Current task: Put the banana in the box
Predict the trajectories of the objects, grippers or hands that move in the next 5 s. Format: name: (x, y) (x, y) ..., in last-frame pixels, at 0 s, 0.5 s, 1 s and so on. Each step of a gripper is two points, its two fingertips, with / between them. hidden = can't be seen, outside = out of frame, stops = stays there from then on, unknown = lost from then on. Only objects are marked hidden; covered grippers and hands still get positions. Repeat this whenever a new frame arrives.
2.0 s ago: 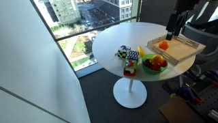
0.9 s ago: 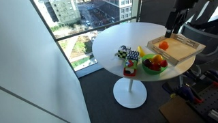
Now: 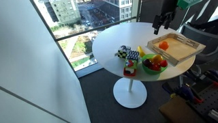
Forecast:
gripper: (166, 29)/(156, 34) (161, 33)/(152, 38) (160, 32)/(150, 37) (159, 35)/(150, 40) (157, 40)/(148, 45) (154, 42)/(145, 47) (152, 44)/(143, 49) (151, 46)/(142, 51) (149, 48)/(140, 52) (148, 49)/(139, 54) (145, 52)/(141, 54)

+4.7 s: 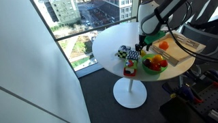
yellow banana: (143, 53) (144, 52) (146, 51) (149, 49) (153, 46) (160, 45) (168, 44) (172, 44) (177, 44) (179, 44) (175, 48)
gripper: (147, 50)/(140, 54) (145, 52)/(141, 54) (145, 49)/(141, 51) (147, 47)/(143, 49) (151, 45)/(147, 47) (158, 43)/(154, 45) (165, 42)/(161, 44) (171, 43)/(167, 45) (177, 43)/(171, 45) (177, 42)/(172, 44) (174, 45)/(169, 46)

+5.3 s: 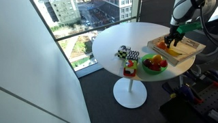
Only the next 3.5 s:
gripper: (174, 46)/(168, 48) (177, 44)/(166, 47) (176, 41)/(166, 44) (174, 38)/(164, 41) (175, 37)/(165, 40) (178, 34)/(167, 38) (180, 28)/(169, 33) (182, 24)/(170, 28)

